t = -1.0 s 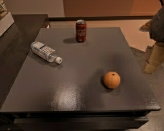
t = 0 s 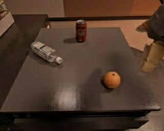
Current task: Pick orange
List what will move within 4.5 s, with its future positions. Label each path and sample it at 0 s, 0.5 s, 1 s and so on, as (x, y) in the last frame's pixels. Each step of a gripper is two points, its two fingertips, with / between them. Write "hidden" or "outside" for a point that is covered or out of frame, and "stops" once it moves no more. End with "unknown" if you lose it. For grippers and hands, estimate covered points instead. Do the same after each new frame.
orange: (112, 80) (112, 80) (112, 80) (112, 80) (112, 80) (112, 80) (112, 78) (111, 73) (111, 62) (110, 47)
robot gripper: (143, 74)/(136, 30) (134, 80)/(126, 38) (127, 90)/(119, 48) (124, 95)/(115, 54) (119, 95)/(111, 60) (114, 91)/(109, 69) (112, 87)/(108, 73) (111, 81)/(107, 68) (110, 70)/(107, 57) (109, 55)/(106, 41)

